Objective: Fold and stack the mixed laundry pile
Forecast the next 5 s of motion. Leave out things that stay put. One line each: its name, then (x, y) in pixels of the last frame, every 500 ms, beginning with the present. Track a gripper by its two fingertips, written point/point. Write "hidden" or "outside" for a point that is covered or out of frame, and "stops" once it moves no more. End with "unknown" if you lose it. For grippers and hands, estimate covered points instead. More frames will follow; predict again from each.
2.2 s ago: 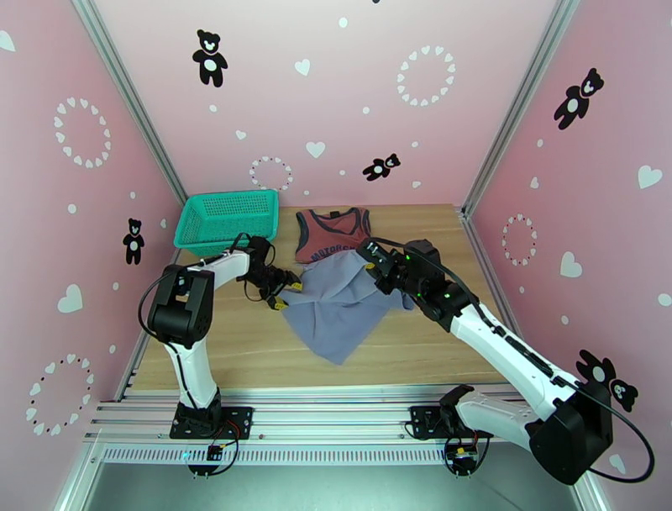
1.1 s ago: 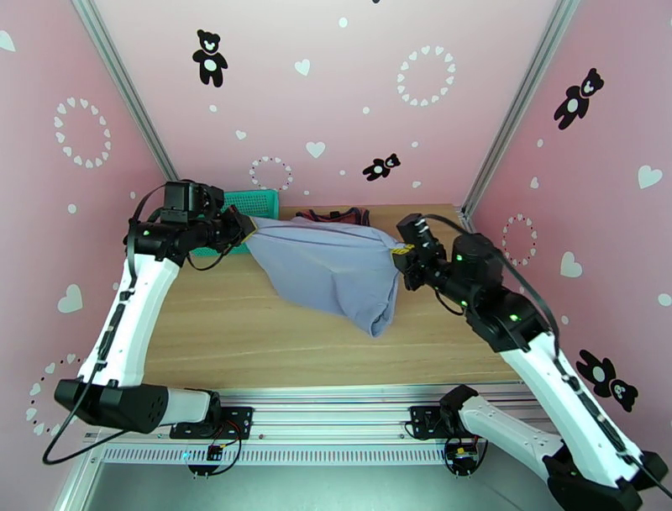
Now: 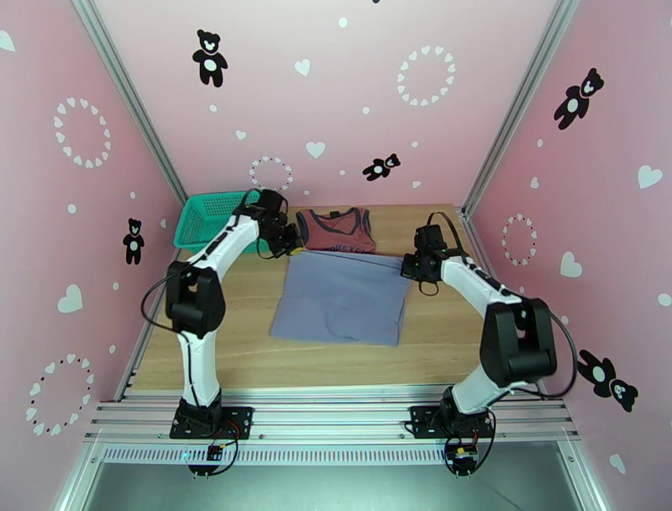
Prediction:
lavender-blue cloth: (341, 298) (336, 295) (331, 292) (330, 290) (339, 288) (344, 284) (344, 282) (344, 281) (344, 281) (333, 289) (319, 295)
left gripper: (302, 249)/(300, 252) (301, 243)/(298, 246) (300, 236)/(296, 239) (299, 234)/(295, 238) (304, 228)/(285, 240) (302, 265)/(285, 276) (313, 310)/(296, 316) (316, 336)/(304, 338) (307, 329)/(303, 331) (281, 311)/(277, 314) (257, 300)/(254, 304)
right gripper: (404, 267)/(404, 271) (396, 286)/(399, 293) (388, 304)/(394, 314) (389, 316)/(392, 321) (399, 283)/(401, 286) (395, 269)/(397, 272) (393, 266)/(395, 269) (393, 265)/(395, 268) (393, 268)/(396, 273) (373, 282)/(381, 289) (349, 316)/(361, 324)

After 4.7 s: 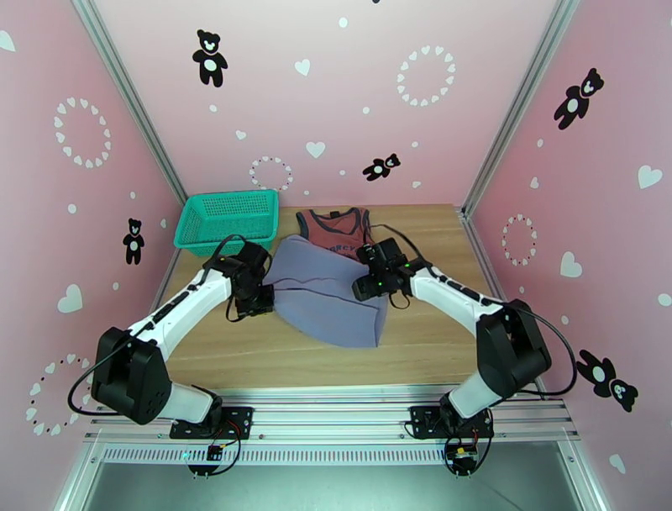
lavender-blue cloth: (326, 294) (314, 296) (312, 296) (312, 296) (312, 294) (312, 291) stops
left gripper: (265, 302)/(261, 305) (252, 299)/(249, 303) (251, 294)/(247, 308) (251, 294)/(247, 308) (259, 306)/(252, 320) (270, 325)/(260, 337) (273, 326)/(265, 339) (272, 325)/(265, 338) (269, 320)/(268, 332) (262, 314)/(268, 324) (250, 310)/(256, 318)
right gripper: (360, 289)/(371, 299) (342, 334)/(355, 342) (332, 349)/(343, 356) (332, 351)/(337, 355) (336, 340)/(340, 344) (343, 324)/(346, 328) stops

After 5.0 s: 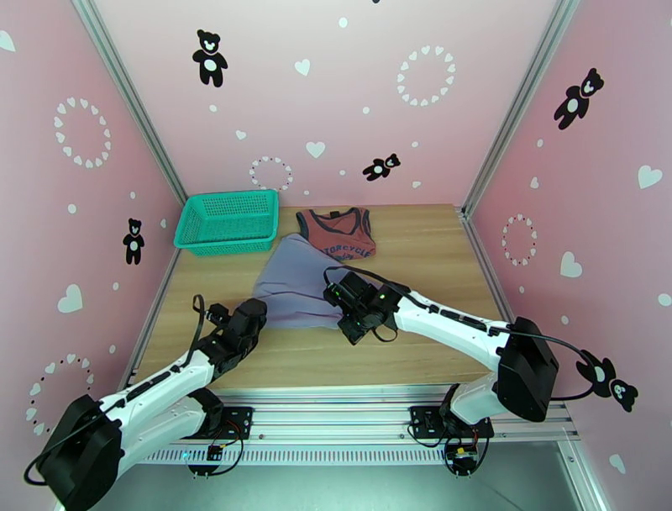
lavender-blue cloth: (308, 289) (308, 289) (303, 292) (316, 276) (309, 264) (316, 220) (318, 290) (317, 300) (318, 298) stops
left gripper: (250, 310)/(256, 318) (251, 312)/(254, 317) (251, 298)/(253, 302) (246, 236)/(245, 240) (257, 207)/(255, 211) (261, 184)/(259, 188) (271, 294)/(269, 298) (271, 301)/(269, 304) (280, 275)/(277, 277) (288, 268)/(285, 270) (292, 267)/(288, 269)
right gripper: (343, 321)/(346, 325) (343, 321)/(346, 325) (345, 328)/(348, 332) (367, 271)/(368, 275) (381, 223)/(383, 228) (383, 199)/(385, 203) (377, 293)/(379, 297) (373, 300)/(375, 304) (365, 279)/(367, 283) (361, 272)/(364, 275) (360, 271)/(364, 274)

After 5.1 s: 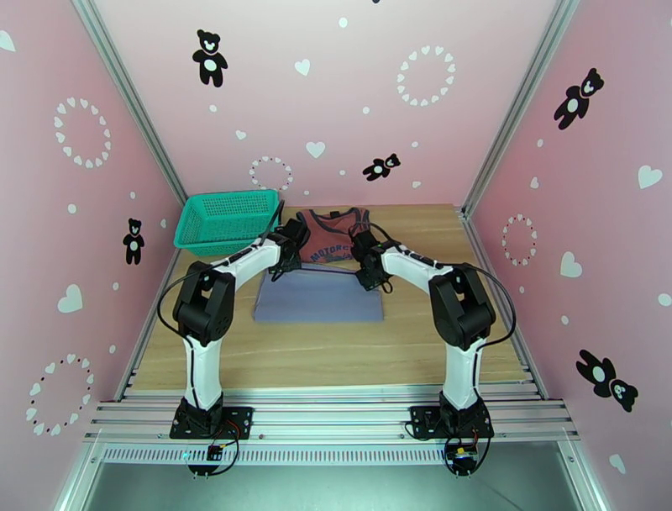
lavender-blue cloth: (319, 294) (319, 293) (319, 293) (319, 293) (319, 293) (319, 292) (318, 291) (333, 293) (345, 300) (351, 308) (353, 306)
left gripper: (293, 267)/(289, 269) (299, 255)/(285, 261) (303, 277)/(289, 282) (307, 283)/(293, 287) (310, 285)/(296, 289) (309, 286)/(298, 289) (307, 286)/(302, 288) (318, 290)/(314, 293) (331, 298)/(325, 300) (340, 305)/(332, 308) (316, 295)/(301, 299)
right gripper: (360, 271)/(364, 274) (362, 268)/(373, 274) (375, 287)/(383, 299) (375, 289)/(383, 302) (369, 286)/(376, 299) (369, 291)/(373, 299) (365, 292)/(368, 297) (380, 292)/(382, 296) (391, 289)/(393, 293) (392, 286)/(395, 289) (394, 281)/(397, 284)

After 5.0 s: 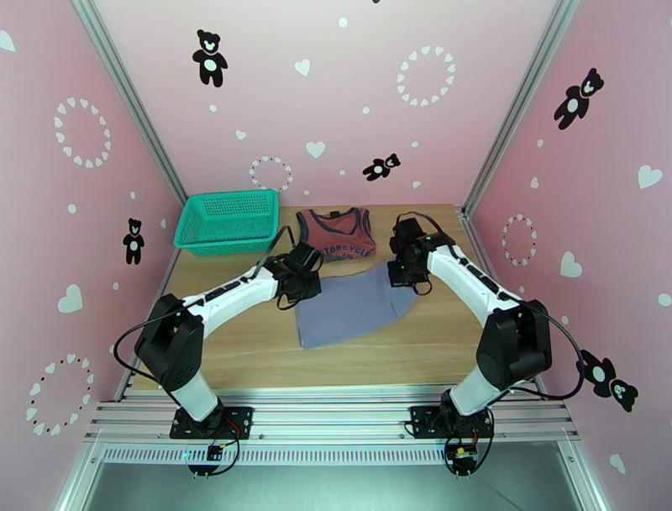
lavender-blue cloth: (353, 306) (350, 305) (346, 307) (341, 308) (338, 309) stops
left gripper: (316, 294)/(301, 299) (315, 306)/(302, 311) (315, 307)/(304, 312) (316, 307)/(306, 311) (315, 307)/(305, 312) (310, 300)/(297, 304) (305, 291)/(291, 295) (301, 289)/(288, 294) stops
right gripper: (395, 281)/(398, 284) (384, 279)/(387, 282) (362, 286)/(365, 289) (338, 294)/(342, 297) (327, 297)/(330, 300) (321, 293)/(328, 299) (321, 290)/(331, 296) (330, 288)/(339, 294) (334, 292)/(344, 298) (331, 308)/(341, 314) (329, 324)/(338, 330)

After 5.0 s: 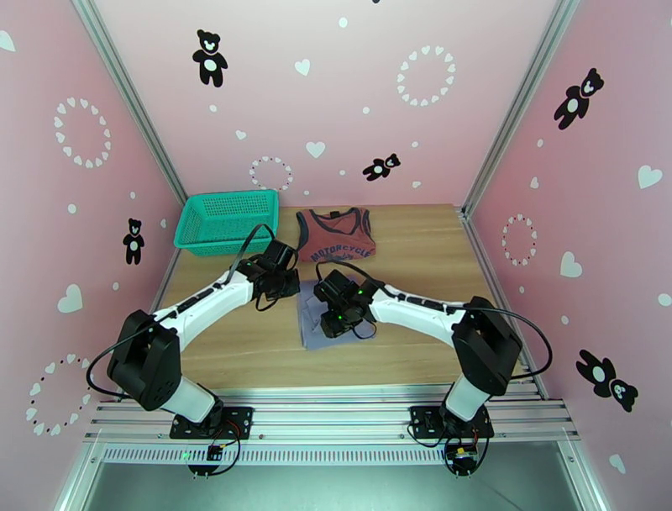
left gripper: (297, 292)/(284, 296) (305, 298)/(291, 302) (313, 305)/(298, 308) (315, 310)/(300, 313) (312, 312)/(302, 314) (313, 310)/(307, 312) (316, 298)/(311, 300) (319, 291)/(314, 293) (318, 293)/(309, 295) (317, 298)/(304, 300) (320, 306)/(308, 313)
right gripper: (329, 325)/(338, 331) (329, 328)/(338, 333) (330, 330)/(337, 336) (330, 331)/(337, 336) (332, 332)/(338, 337) (335, 333)/(339, 336) (338, 333)/(342, 336) (342, 332)/(346, 335) (342, 329)/(348, 333) (341, 322)/(350, 327) (346, 300)/(355, 306)

